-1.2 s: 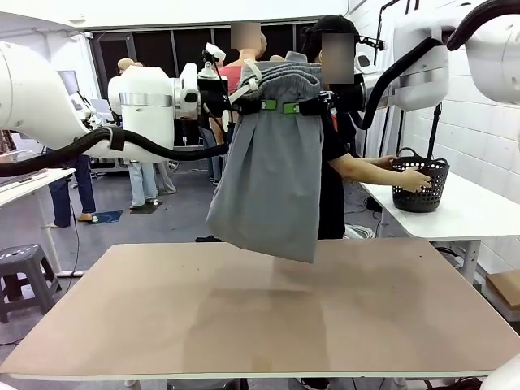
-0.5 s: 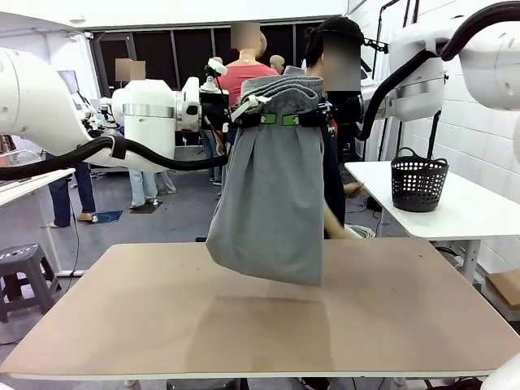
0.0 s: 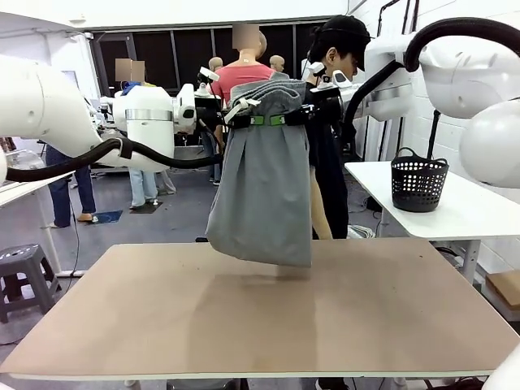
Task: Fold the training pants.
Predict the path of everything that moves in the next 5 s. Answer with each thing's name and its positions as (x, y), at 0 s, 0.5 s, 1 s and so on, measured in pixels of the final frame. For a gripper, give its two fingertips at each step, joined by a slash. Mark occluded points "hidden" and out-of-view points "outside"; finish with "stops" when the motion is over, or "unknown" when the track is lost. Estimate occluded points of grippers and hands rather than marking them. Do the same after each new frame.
gray training pants: (264, 173) (260, 188) (256, 203) (253, 223) (253, 233) (252, 237) (249, 255) (247, 269) (246, 281) (245, 289) (245, 289)
robot's left gripper: (264, 119)/(263, 119) (264, 128)/(263, 127) (252, 158)/(252, 157) (245, 185)/(245, 185) (246, 201)/(246, 201) (246, 203)/(246, 203) (243, 230)/(242, 231) (232, 253)/(232, 254) (233, 264)/(233, 265) (241, 267)/(240, 268) (242, 266)/(241, 267)
robot's right gripper: (270, 121)/(270, 122) (267, 130)/(267, 130) (256, 159)/(257, 160) (252, 184)/(252, 184) (255, 199)/(256, 199) (255, 202)/(256, 201) (252, 229)/(253, 228) (245, 253)/(246, 252) (245, 264)/(245, 262) (252, 268)/(251, 266) (251, 267)/(251, 266)

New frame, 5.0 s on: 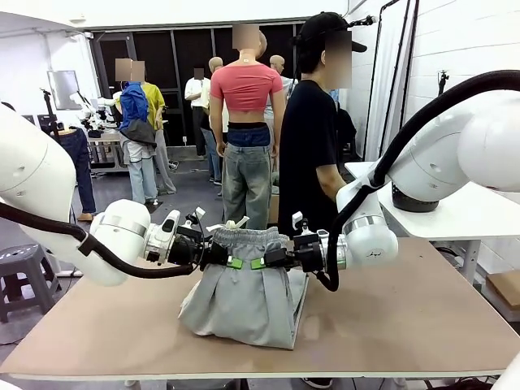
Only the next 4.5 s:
robot's left gripper: (242, 266)/(241, 267) (247, 263)/(246, 265) (251, 273)/(250, 275) (250, 272)/(249, 274) (252, 275)/(251, 276) (233, 273)/(227, 281) (227, 258)/(216, 274) (223, 241)/(210, 259) (220, 238)/(206, 255) (221, 238)/(206, 255)
robot's right gripper: (251, 267)/(251, 266) (256, 265)/(255, 263) (260, 273)/(259, 271) (259, 273)/(258, 271) (261, 276)/(260, 273) (277, 278)/(274, 270) (296, 282)/(286, 263) (306, 277)/(294, 258) (311, 268)/(297, 249) (312, 269)/(299, 250)

